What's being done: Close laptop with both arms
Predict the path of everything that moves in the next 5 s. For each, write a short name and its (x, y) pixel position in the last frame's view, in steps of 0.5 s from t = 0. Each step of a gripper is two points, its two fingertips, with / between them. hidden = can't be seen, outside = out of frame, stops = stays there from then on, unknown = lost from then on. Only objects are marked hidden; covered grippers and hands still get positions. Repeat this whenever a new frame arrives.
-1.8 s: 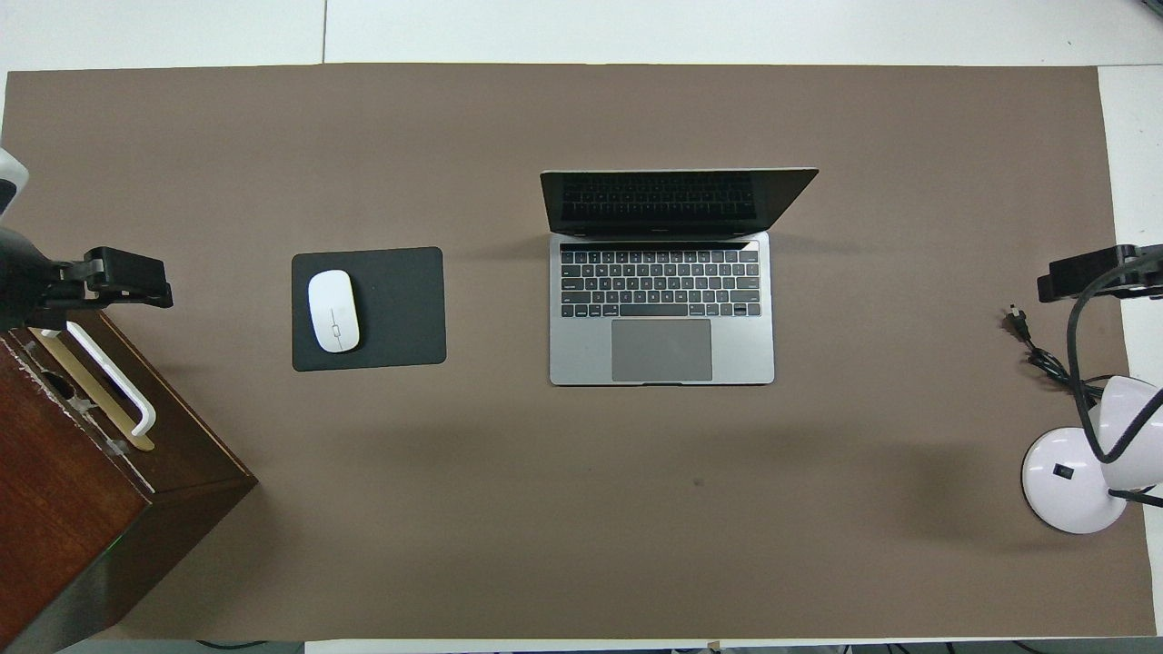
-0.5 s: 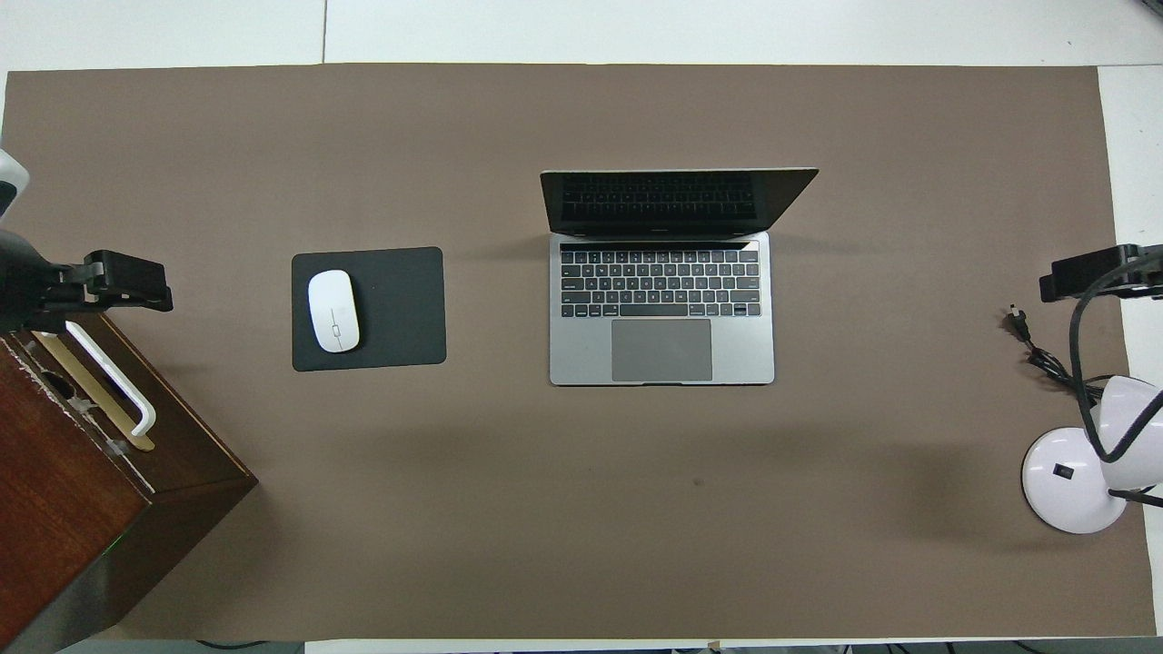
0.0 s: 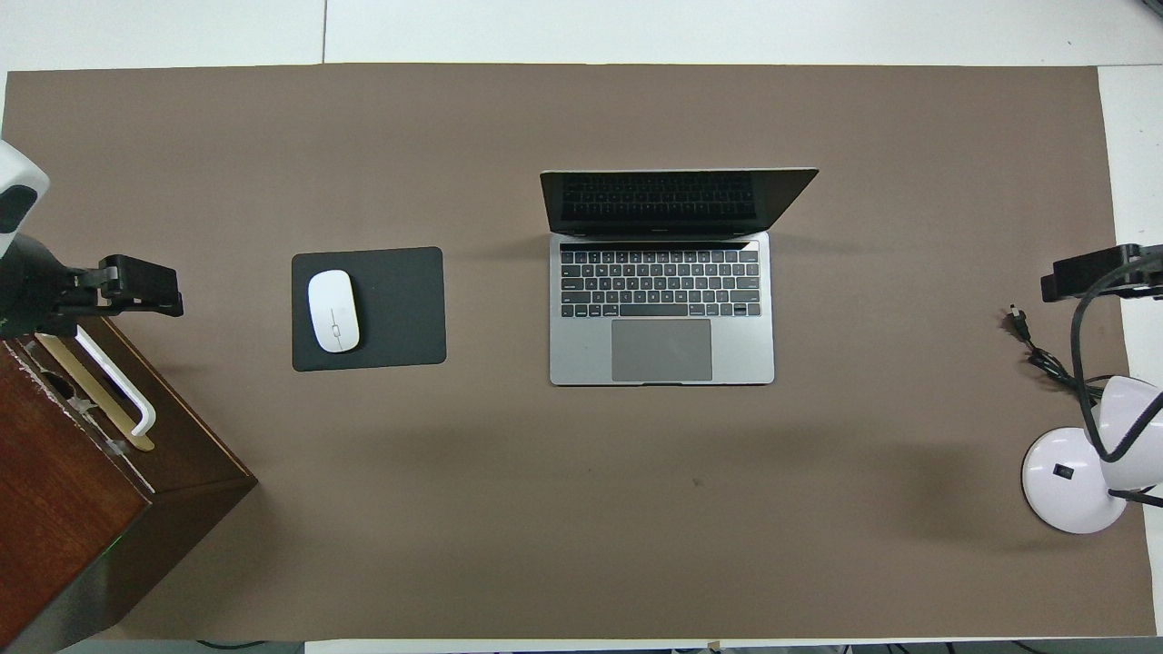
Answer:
robot's left gripper: (170, 302)/(70, 322) (175, 308)/(104, 327) (213, 332)/(186, 341) (293, 319)/(287, 326) (331, 316)/(331, 317) (362, 305)/(362, 306) (397, 310)/(397, 311) (440, 313)/(440, 314) (488, 319)/(489, 320) (496, 320)/(497, 320) (520, 319)/(521, 319)
robot's right gripper: (1149, 288)/(1048, 291) (1153, 286)/(1051, 287) (1158, 258)/(1056, 260) (1125, 202)/(1029, 203) (1070, 158)/(1011, 159) (1002, 112)/(1001, 112) (907, 91)/(906, 91) (820, 107)/(819, 107) (767, 127)/(766, 127) (716, 137)/(716, 137) (714, 139)/(714, 139)

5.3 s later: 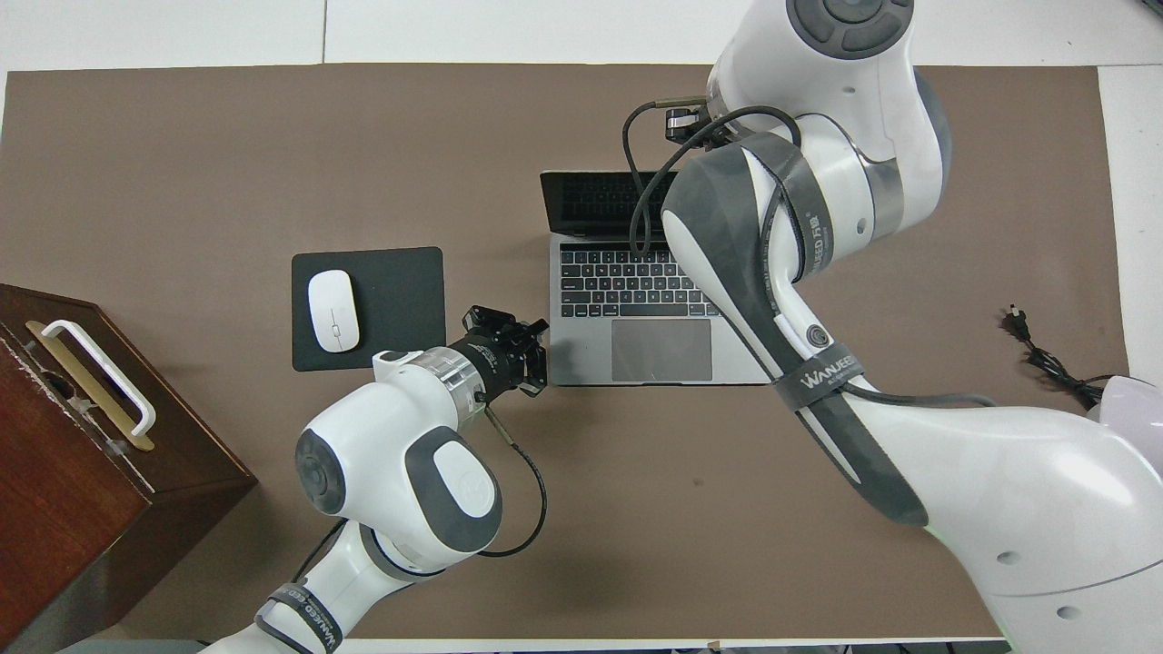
silver laptop: (665, 276) (665, 276) (665, 276) (665, 276) (665, 286) (665, 302) stops
robot's left gripper: (539, 320)/(540, 320) (552, 332)/(553, 333) (562, 345)/(563, 345) (562, 343)/(563, 344) (565, 345)/(566, 346) (565, 345)/(566, 346) (564, 346)/(565, 346) (564, 346)/(564, 347) stops
robot's right gripper: (714, 143)/(713, 143) (703, 149)/(702, 149) (701, 152)/(700, 152) (693, 162)/(692, 162) (684, 184)/(683, 183) (674, 217)/(674, 217) (680, 254)/(679, 254) (689, 284)/(688, 283) (695, 301)/(695, 301) (702, 308)/(701, 307) (703, 314)/(703, 314)

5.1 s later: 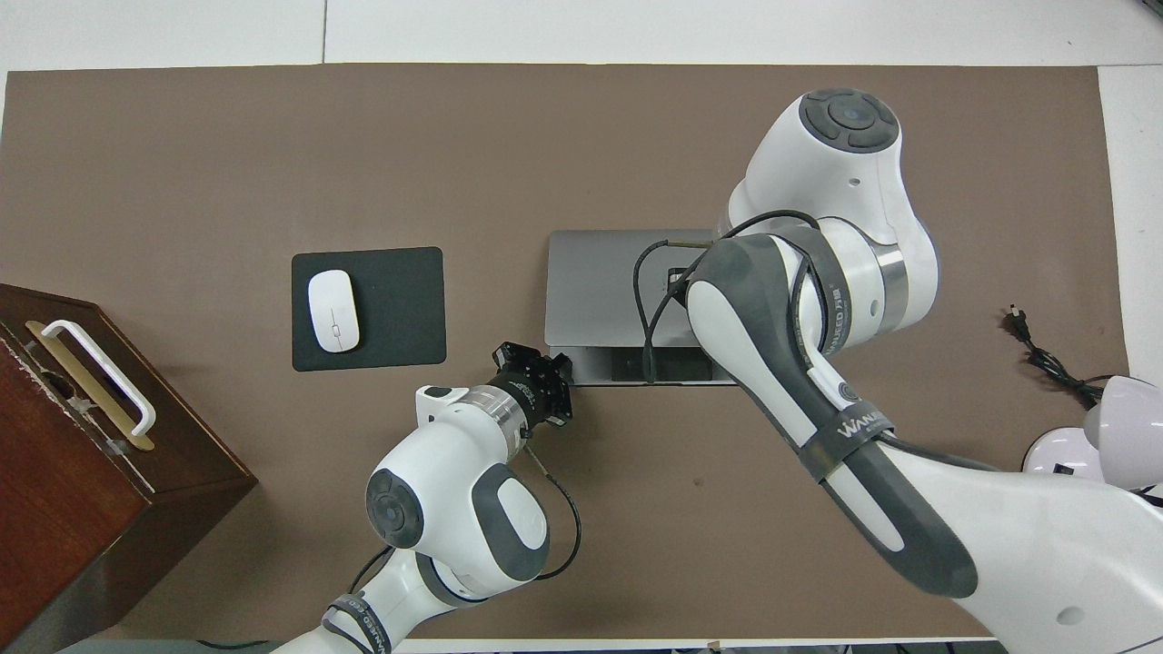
robot's right gripper: (703, 314)/(703, 314) (704, 318)/(703, 317) (705, 323)/(704, 323) (706, 327)/(705, 327) (708, 332)/(707, 332) (710, 340)/(709, 340) stops

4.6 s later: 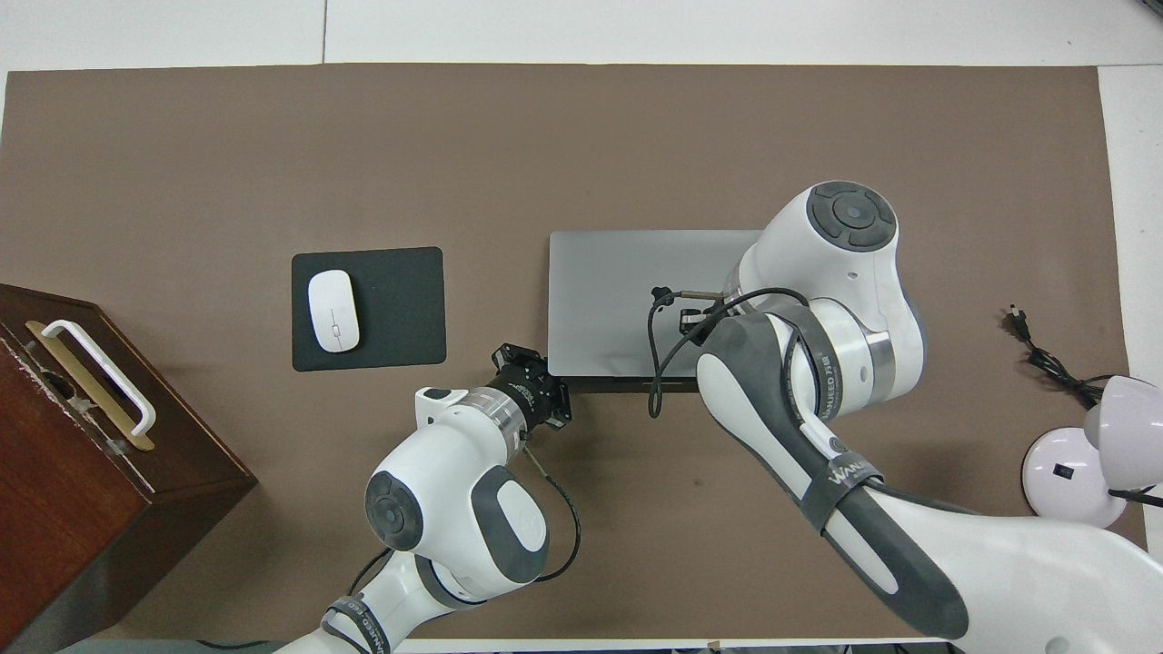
robot's left gripper: (559, 356)/(559, 357) (559, 356)/(559, 357) (556, 358)/(556, 358) (540, 358)/(541, 359) (509, 333)/(510, 334) (426, 291)/(427, 292) (332, 222)/(332, 223) (257, 167)/(258, 168) (192, 113)/(192, 114) (177, 169)/(177, 170) (153, 266)/(128, 280)
robot's right gripper: (711, 345)/(710, 345) (712, 344)/(712, 344) (721, 337)/(721, 337) (745, 316)/(744, 316) (787, 287)/(786, 287) (868, 254)/(867, 254) (985, 238)/(983, 238) (1087, 235)/(1048, 239) outside/(1073, 279) outside/(1084, 290) outside/(1084, 291)

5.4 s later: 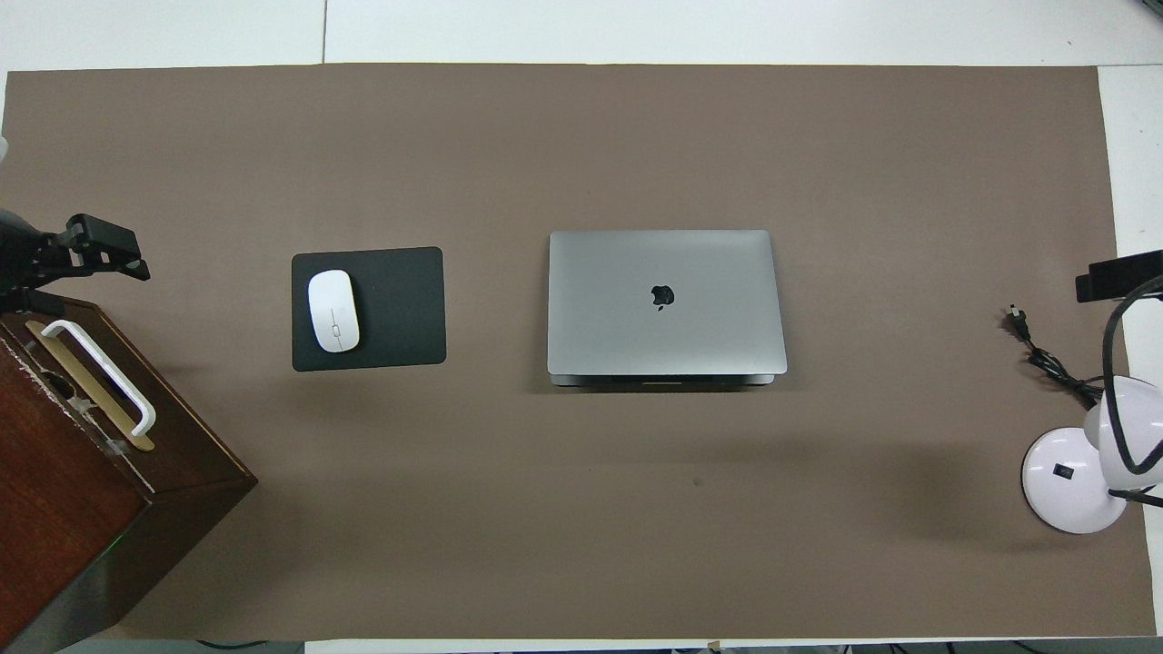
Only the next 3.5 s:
robot's left gripper: (135, 269)/(60, 301) (191, 311)/(101, 329) (172, 312)/(81, 329) (184, 310)/(95, 326) (158, 306)/(63, 323) (153, 302)/(57, 319) stops

